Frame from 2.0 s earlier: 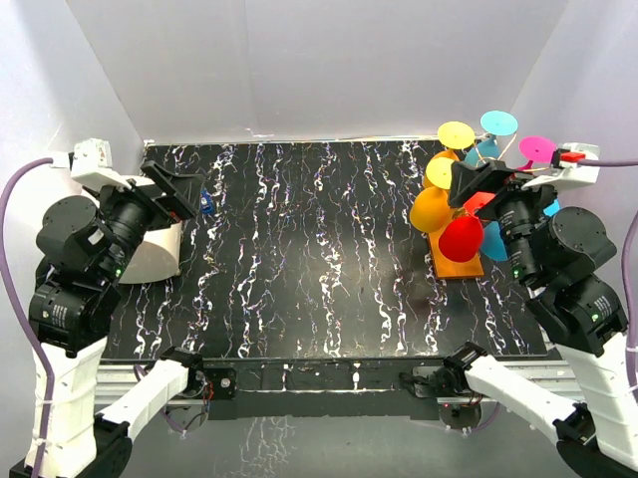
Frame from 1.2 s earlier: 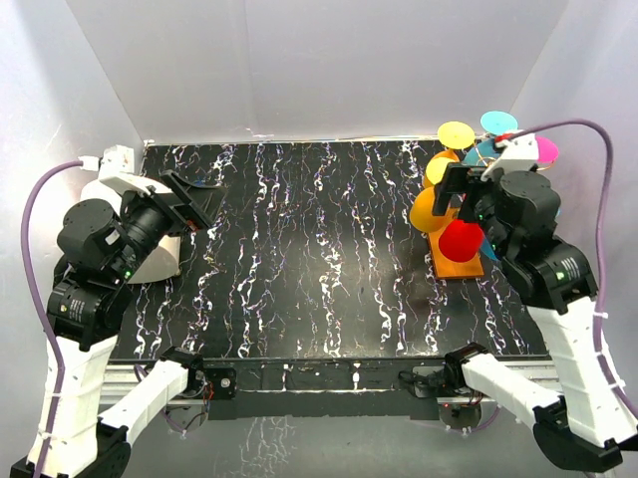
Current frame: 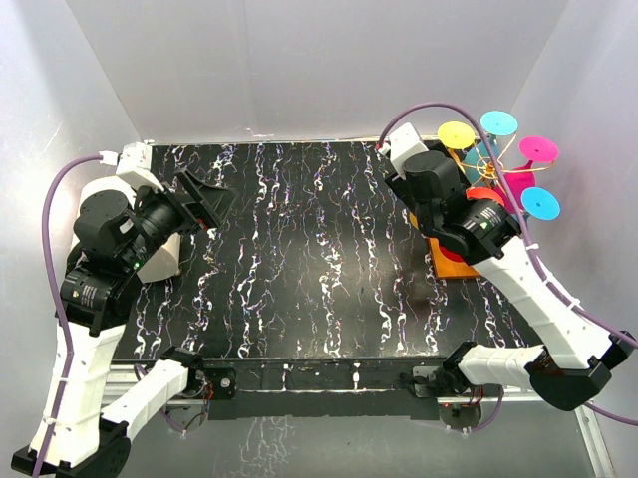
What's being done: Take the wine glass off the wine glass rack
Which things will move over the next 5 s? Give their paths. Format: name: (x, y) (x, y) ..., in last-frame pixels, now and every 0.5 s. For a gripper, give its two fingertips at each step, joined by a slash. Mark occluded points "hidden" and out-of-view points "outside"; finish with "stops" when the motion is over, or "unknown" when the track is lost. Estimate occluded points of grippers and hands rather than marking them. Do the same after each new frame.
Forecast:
yellow wine glass: (433, 200) (434, 197) (432, 198) (427, 199) (417, 198) (410, 192) (411, 184) (414, 185) (422, 187) (425, 196) (389, 210)
robot's right gripper: (421, 185)/(445, 170) (428, 182)/(444, 172) (434, 176)/(441, 171) (436, 176)/(438, 174) (437, 169)/(438, 168) (432, 163)/(433, 163) (433, 155)/(434, 155) (436, 158)/(437, 158) (451, 159)/(452, 158) (455, 171)/(456, 170) (427, 178)/(428, 178)

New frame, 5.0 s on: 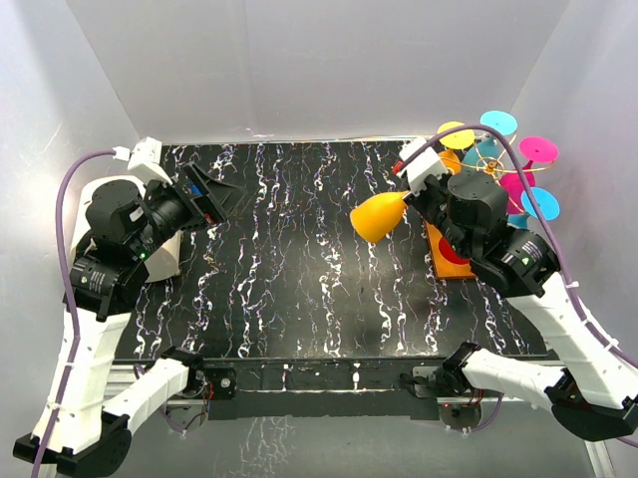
yellow wine glass: (387, 211) (337, 203) (292, 185) (275, 191) (268, 196) (267, 196) (257, 204) (241, 217) (240, 217) (233, 210) (231, 209)
robot's left gripper: (216, 197)/(245, 189) (219, 203)/(246, 193) (240, 210)/(257, 200) (247, 206)/(253, 201) (250, 205)/(250, 205) (247, 206)/(247, 206) (237, 213)/(238, 213) (222, 222)/(222, 222) (217, 221)/(217, 221) (210, 216)/(211, 215) (212, 209)/(212, 209)
robot's right gripper: (421, 179)/(422, 178) (383, 172)/(384, 171) (349, 161)/(350, 161) (333, 166)/(334, 166) (325, 172)/(326, 172) (317, 177)/(333, 169) (328, 171)/(360, 159) (350, 169)/(387, 161) (355, 162)/(396, 159) (368, 158)/(412, 153) (370, 159)/(414, 153)

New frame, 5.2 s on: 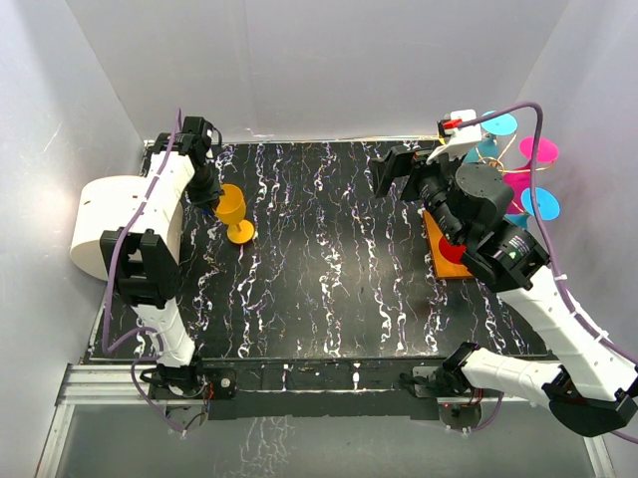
red wine glass: (467, 229) (467, 229) (467, 229) (467, 229) (467, 229) (462, 226) (455, 222) (445, 226) (441, 220) (447, 211) (453, 208)
robot's left gripper: (212, 211)/(213, 211) (201, 211)/(223, 206) (199, 198)/(233, 188) (239, 204)/(259, 193) stops
robot's right gripper: (371, 159)/(414, 153) (373, 162)/(417, 155) (405, 176)/(454, 169) (445, 194)/(481, 181) (455, 209)/(480, 196) (466, 212)/(480, 204) (476, 208)/(480, 206) (474, 201)/(475, 201) (468, 192)/(469, 192) (477, 186)/(478, 185) (485, 182)/(486, 182)

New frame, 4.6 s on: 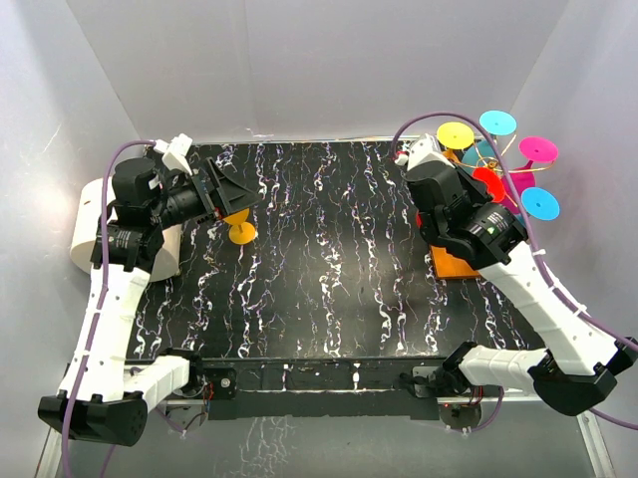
red wine glass: (450, 209) (454, 208) (461, 211) (464, 216) (465, 227) (438, 241) (366, 215) (320, 196) (303, 196) (279, 208) (247, 241)
robot's left gripper: (240, 206)/(260, 196) (238, 206)/(258, 197) (236, 203)/(256, 195) (236, 204)/(256, 196) (237, 202)/(257, 194) (242, 207)/(260, 196) (275, 215)/(285, 204) (275, 208)/(281, 205) (273, 200)/(277, 198) (252, 215)/(252, 215) (214, 255)/(215, 254)
robot's right gripper: (480, 185)/(481, 184) (485, 182)/(487, 182) (495, 190)/(496, 190) (492, 193)/(494, 193) (509, 208)/(510, 207) (476, 218)/(477, 217) (412, 202)/(413, 201) (373, 182)/(374, 182) (354, 184)/(355, 184) (329, 187)/(351, 178) (346, 175)/(381, 166)

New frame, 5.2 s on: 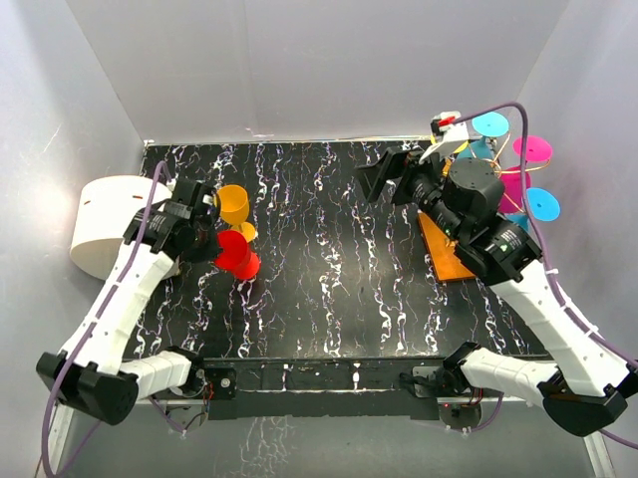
red wine glass: (235, 254) (222, 250) stops
robot's left gripper: (212, 257)/(213, 256) (201, 252)/(202, 252) (196, 247)/(209, 243) (191, 221)/(225, 208) (220, 208)/(247, 203) (235, 205)/(258, 205) (235, 213)/(256, 211) stops
robot's right gripper: (355, 167)/(393, 163) (364, 169)/(404, 162) (369, 171)/(411, 162) (401, 162)/(448, 160) (414, 153)/(462, 150) (417, 153)/(449, 145) (428, 143)/(450, 136) (435, 140)/(447, 135) (433, 141)/(448, 135) (436, 142)/(446, 137) (439, 140)/(445, 138)

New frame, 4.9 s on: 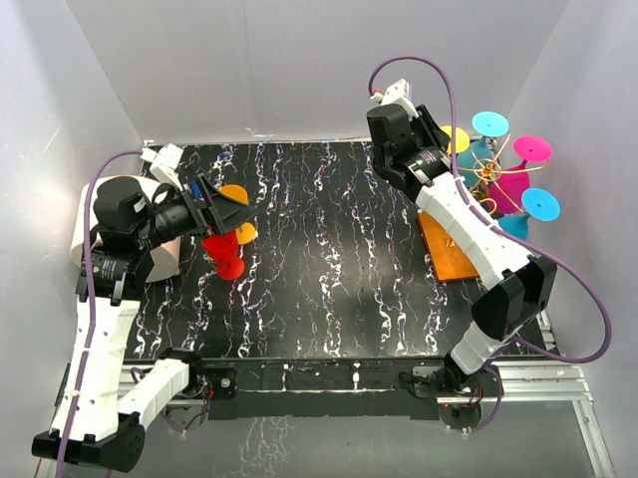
yellow wine glass: (431, 166) (427, 164) (421, 160) (415, 156) (417, 152) (422, 153) (429, 159) (414, 164) (357, 162) (310, 175) (275, 193)
robot's left gripper: (235, 212)/(256, 209) (235, 212)/(256, 209) (235, 212)/(256, 208) (236, 211)/(257, 208) (236, 211)/(257, 207) (237, 212)/(257, 207) (237, 212)/(257, 208) (241, 212)/(259, 207) (246, 214)/(261, 204) (242, 200)/(251, 190) (249, 202)/(252, 197)
robot's right gripper: (438, 141)/(446, 137) (441, 139)/(444, 138) (443, 134)/(444, 133) (439, 129)/(440, 128) (444, 125)/(444, 125) (448, 125)/(449, 124) (457, 131)/(458, 131) (443, 144)/(444, 144) (391, 142)/(392, 141) (349, 162)/(350, 162) (328, 176)/(329, 176)

